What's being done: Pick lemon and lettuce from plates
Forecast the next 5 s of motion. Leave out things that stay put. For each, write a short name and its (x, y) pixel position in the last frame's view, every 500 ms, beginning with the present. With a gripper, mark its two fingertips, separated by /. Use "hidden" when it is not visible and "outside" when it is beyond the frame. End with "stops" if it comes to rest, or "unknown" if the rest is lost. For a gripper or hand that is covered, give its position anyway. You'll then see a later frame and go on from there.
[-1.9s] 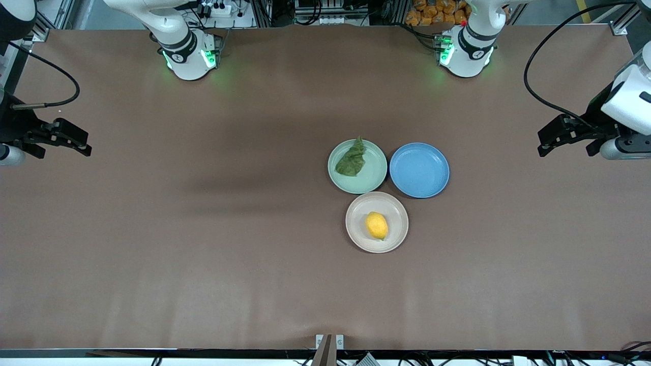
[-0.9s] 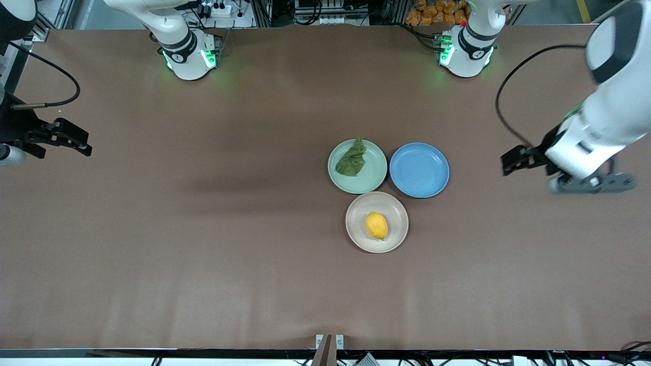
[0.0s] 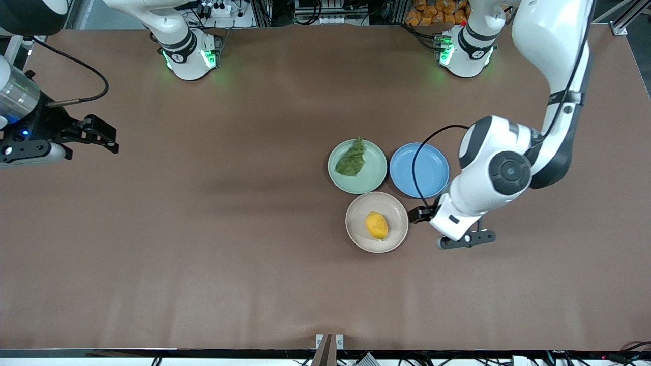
yellow lemon: (377, 226) (377, 226) (377, 226) (377, 226) (378, 226) (381, 226) (409, 230) (454, 227) (489, 219) (498, 201) (498, 196)
robot's left gripper: (415, 220)/(446, 216) (398, 226)/(426, 219) (376, 229)/(402, 221) (365, 229)/(391, 222) (365, 227)/(384, 222) (369, 229)/(387, 223) (399, 232)/(418, 225) (443, 234)/(462, 225) (476, 223)/(496, 214) (483, 198)/(503, 191) (481, 190)/(502, 187)
robot's right gripper: (73, 155)/(115, 150) (125, 149)/(166, 144) (221, 144)/(258, 145) (286, 142)/(318, 147) (308, 147)/(336, 155) (324, 150)/(349, 159) (334, 154)/(355, 163) (339, 158)/(358, 167) (343, 165)/(351, 168) (346, 166)/(347, 167) (344, 171)/(344, 171)

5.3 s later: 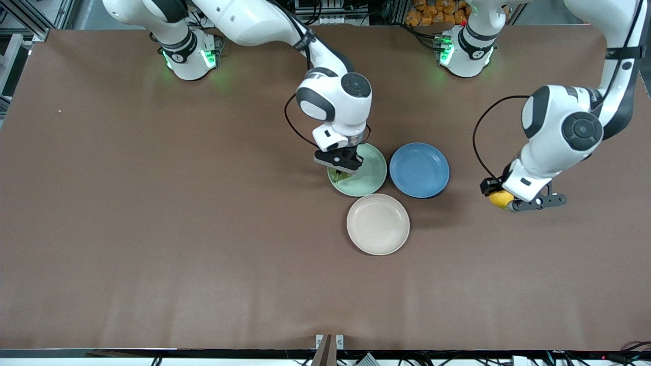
yellow lemon: (501, 198) (513, 210) (508, 210) (503, 209) (501, 208) (501, 208) hidden (502, 211) stops
green lettuce leaf: (343, 168) (310, 163) (249, 176) (187, 190) (170, 203) (173, 213) stops
robot's left gripper: (486, 194)/(507, 191) (499, 209)/(519, 206) (504, 214)/(523, 211) (497, 212)/(515, 209) (491, 215)/(517, 211) (474, 219)/(502, 215) (477, 208)/(505, 204) (488, 198)/(518, 193) (510, 179)/(545, 174) (532, 143)/(573, 142) (533, 132)/(575, 133)
robot's right gripper: (338, 172)/(339, 172) (308, 165)/(308, 165) (218, 167)/(218, 168) (160, 188)/(160, 189) (167, 207)/(168, 207) (167, 220)/(168, 220) (154, 227)/(166, 229) (121, 223)/(150, 228) (85, 202)/(119, 208) (52, 172)/(92, 178) (35, 146)/(77, 152)

